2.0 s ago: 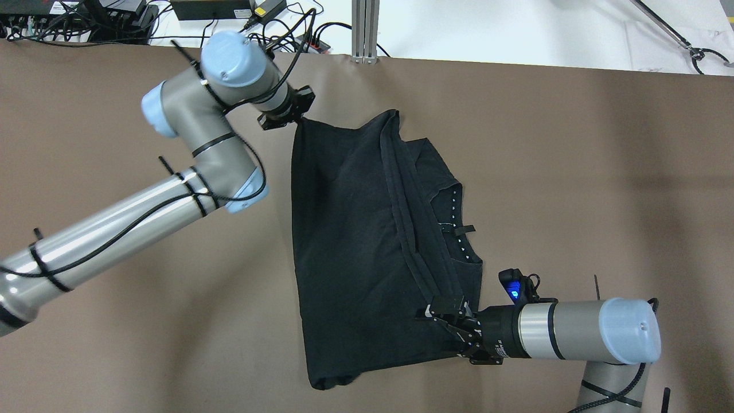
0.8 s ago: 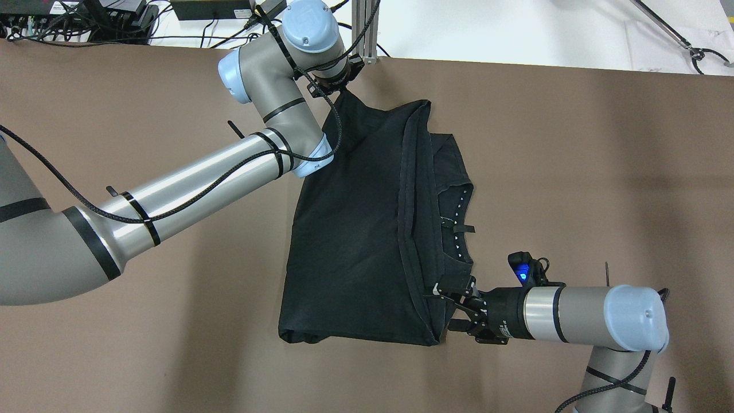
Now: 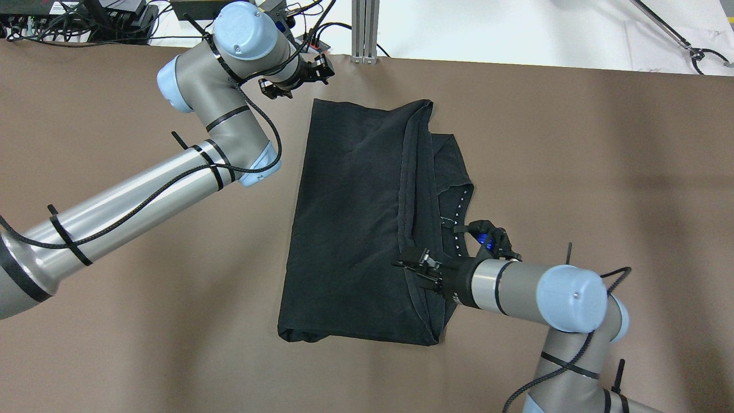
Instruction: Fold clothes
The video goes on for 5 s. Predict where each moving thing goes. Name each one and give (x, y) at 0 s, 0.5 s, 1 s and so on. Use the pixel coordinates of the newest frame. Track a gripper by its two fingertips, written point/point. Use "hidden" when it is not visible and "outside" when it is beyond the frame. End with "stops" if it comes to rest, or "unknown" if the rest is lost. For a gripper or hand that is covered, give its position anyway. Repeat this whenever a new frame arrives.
black t-shirt: (372, 227) (372, 227) (372, 227) (372, 227) (372, 227) (372, 227) (372, 227) (372, 227) (372, 227) (379, 236) (384, 247)
robot's left gripper: (295, 93)/(324, 82) (275, 109)/(309, 96) (268, 118)/(301, 105) (262, 121)/(295, 108) (254, 131)/(287, 118) (252, 135)/(285, 122) (252, 136)/(285, 123) (247, 139)/(280, 126) (243, 141)/(276, 128) stops
robot's right gripper: (387, 264)/(415, 281) (385, 291)/(407, 288) (404, 301)/(425, 293) (408, 313)/(422, 305) (411, 311)/(425, 302) (412, 319)/(426, 309) (414, 321)/(424, 315) (421, 314)/(421, 314) (434, 308)/(434, 307) (461, 349)/(461, 349) (458, 357)/(464, 354)

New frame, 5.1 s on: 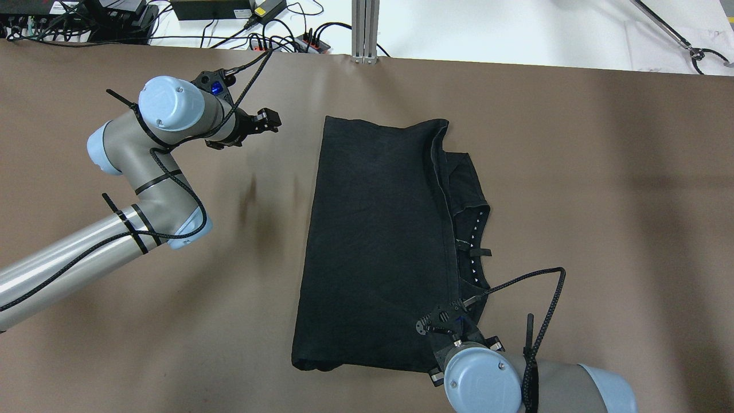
robot's right gripper: (455, 355)/(467, 349) (429, 333)/(475, 330) (422, 313)/(462, 334) (421, 319)/(452, 353) (427, 326)/(450, 353) (433, 328)/(457, 354) (434, 331)/(457, 356) (434, 333)/(458, 359) (442, 345)/(454, 358) (443, 346)/(452, 355) (443, 344)/(443, 345)

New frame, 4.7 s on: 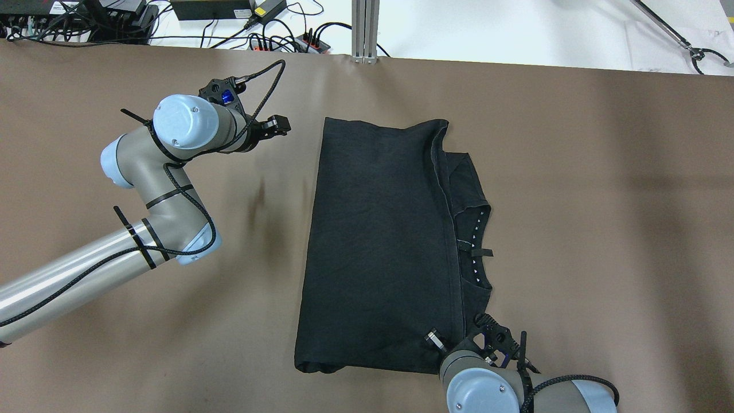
black t-shirt: (387, 250) (385, 251) (384, 254) (384, 256) (385, 256) (385, 257) (385, 257) (385, 258) (386, 261) (390, 247) (395, 210)
robot's left gripper: (250, 145)/(283, 132) (253, 147)/(286, 134) (270, 163)/(301, 141) (267, 252)/(296, 225) (263, 295)/(291, 268) (277, 345)/(306, 320) (283, 366)/(305, 346) (291, 359)/(296, 354) (285, 358)/(286, 357) (309, 269)/(310, 268) (322, 162)/(323, 161)
robot's right gripper: (446, 346)/(447, 346) (441, 345)/(441, 346) (439, 355)/(439, 355) (440, 356)/(440, 356) (444, 358)/(444, 358) (444, 358)/(445, 358) (443, 357)/(444, 358) (444, 357)/(444, 357) (449, 358)/(449, 358) (450, 277)/(450, 277) (444, 188)/(444, 188)

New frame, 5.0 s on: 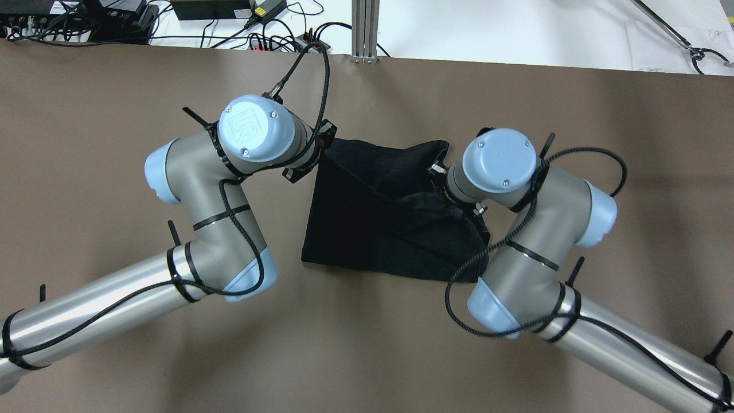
black t-shirt: (395, 211) (403, 193) (405, 190) (405, 189) (405, 189) (408, 187) (411, 184) (418, 167) (427, 147) (429, 141) (429, 141)
robot's left gripper: (323, 164)/(323, 164) (310, 128)/(324, 114) (297, 122)/(326, 97) (298, 118)/(327, 94) (297, 117)/(326, 92) (297, 118)/(325, 93) (287, 128)/(315, 104) (284, 132)/(312, 108) (280, 134)/(307, 111) (288, 136)/(316, 113) (313, 143)/(342, 117)
robot's right gripper: (444, 191)/(445, 191) (441, 131)/(455, 138) (443, 113)/(478, 127) (432, 132)/(467, 144) (437, 146)/(465, 168) (444, 152)/(455, 163) (457, 118)/(458, 119) (463, 73)/(464, 74) (451, 47)/(462, 62) (439, 65)/(458, 90) (443, 87)/(463, 109)

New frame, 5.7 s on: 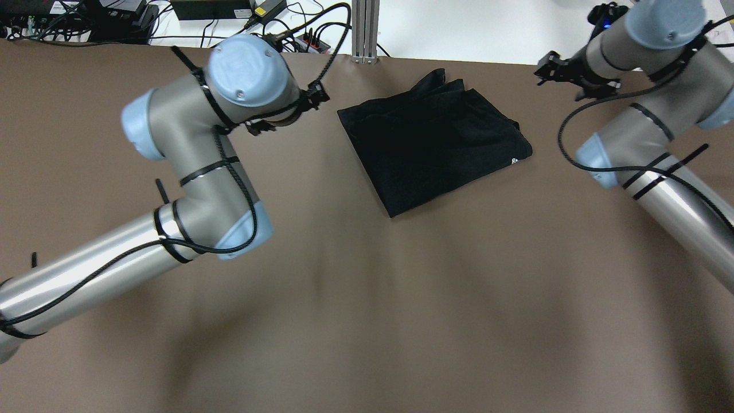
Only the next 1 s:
robot's left gripper: (299, 137)/(334, 114) (156, 104)/(204, 103) outside/(10, 101)
robot's right gripper: (536, 85)/(567, 99) (663, 93)/(708, 86) outside

